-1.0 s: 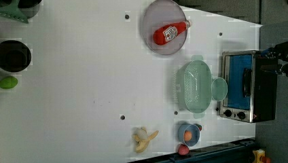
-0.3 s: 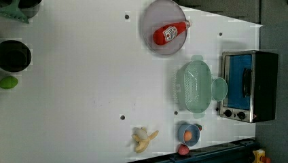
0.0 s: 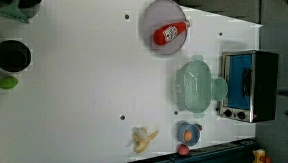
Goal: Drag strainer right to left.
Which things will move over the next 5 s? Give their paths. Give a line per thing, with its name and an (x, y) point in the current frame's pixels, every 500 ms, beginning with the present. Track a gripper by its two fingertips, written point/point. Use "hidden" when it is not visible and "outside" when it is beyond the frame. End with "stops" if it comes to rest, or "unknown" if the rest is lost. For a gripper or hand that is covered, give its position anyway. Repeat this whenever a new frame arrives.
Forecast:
green oval strainer: (194, 86) (194, 86) (194, 87) (190, 87) (187, 88) (176, 88) (161, 87) (150, 90) (141, 92) (132, 91) (121, 90)
black robot gripper: outside (201, 88)/(211, 105) (186, 81)/(190, 99) (182, 82)/(185, 99) (178, 83)/(181, 99) (166, 81)/(168, 98) (149, 77)/(151, 95) (138, 81)/(141, 101) (129, 81)/(131, 101) (118, 79)/(119, 101) (105, 77)/(107, 100)

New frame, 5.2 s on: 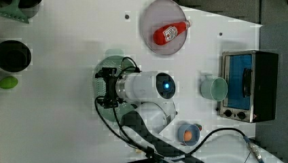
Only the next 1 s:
black robot gripper: (99, 77)/(101, 100) (113, 76)/(120, 100) (160, 55)/(173, 80)

